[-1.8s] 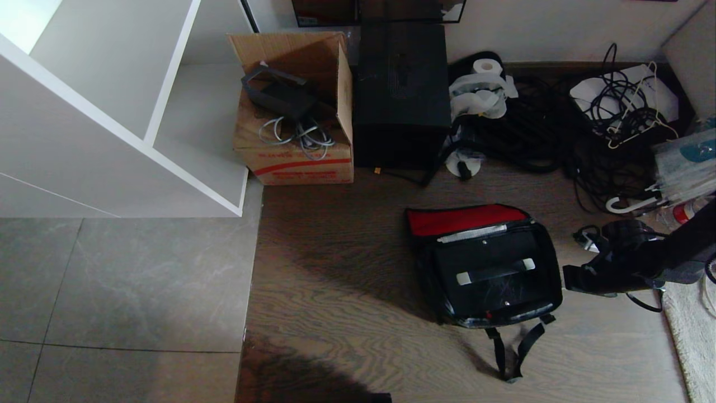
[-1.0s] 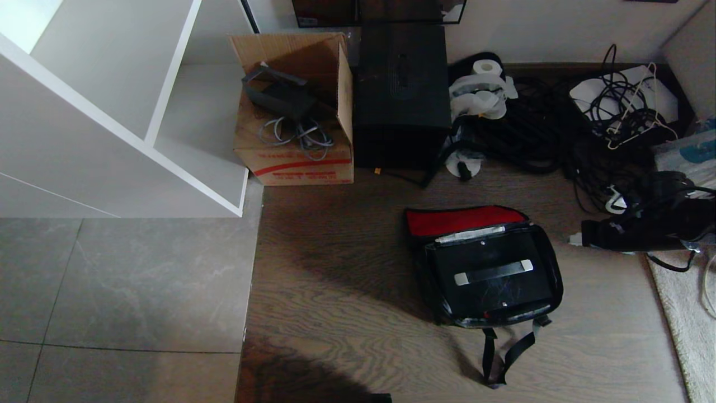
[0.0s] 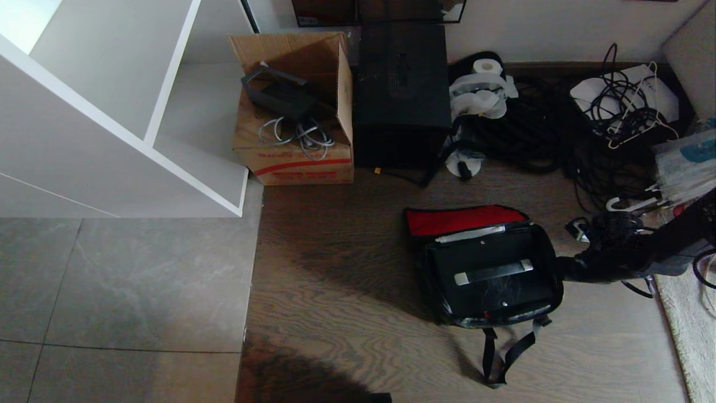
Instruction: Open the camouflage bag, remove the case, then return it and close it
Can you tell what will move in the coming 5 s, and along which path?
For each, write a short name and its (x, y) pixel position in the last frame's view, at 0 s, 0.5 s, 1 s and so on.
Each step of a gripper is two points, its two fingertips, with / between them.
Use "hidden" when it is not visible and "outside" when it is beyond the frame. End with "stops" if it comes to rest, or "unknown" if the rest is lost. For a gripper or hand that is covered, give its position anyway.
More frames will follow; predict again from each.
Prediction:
camouflage bag: (486, 268) (467, 269) stops
black case with handle: (492, 273) (471, 276) stops
robot's right gripper: (561, 265)/(561, 265) (525, 278)/(526, 278) (519, 253)/(520, 253) (529, 213)/(534, 215) (516, 212)/(535, 219) (501, 205)/(519, 221) (494, 207)/(506, 217) (498, 211)/(500, 212) (506, 201)/(507, 202) (510, 210)/(511, 210) (503, 216)/(515, 219)

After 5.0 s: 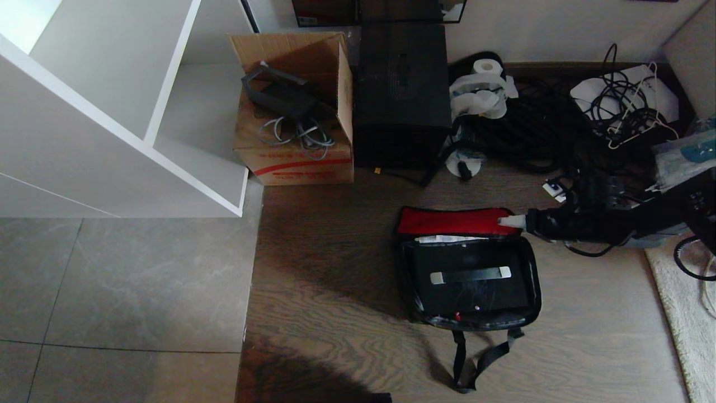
robot's right gripper: (503, 216)/(515, 219) (503, 209)/(517, 219) (511, 228)/(522, 243) (542, 287)/(555, 293) (567, 285)/(572, 279) (561, 259)/(569, 268) (613, 299)/(624, 299) (696, 386)/(697, 385) outside outside outside

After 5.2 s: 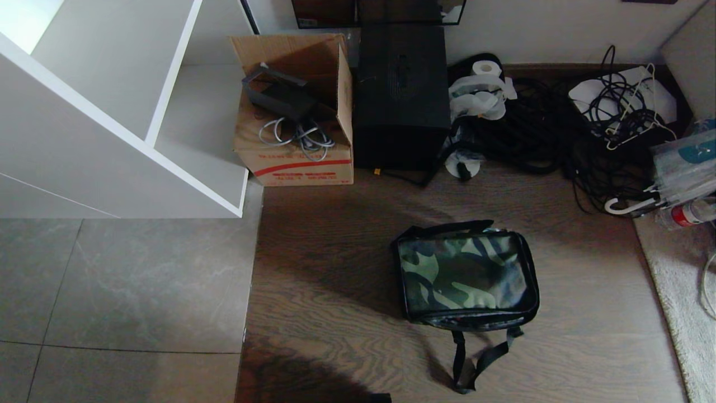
camouflage bag: (467, 276) (467, 276) (463, 284) (460, 298) (456, 312) (453, 327) (451, 342) (450, 358) (449, 373) (449, 388) (449, 392)

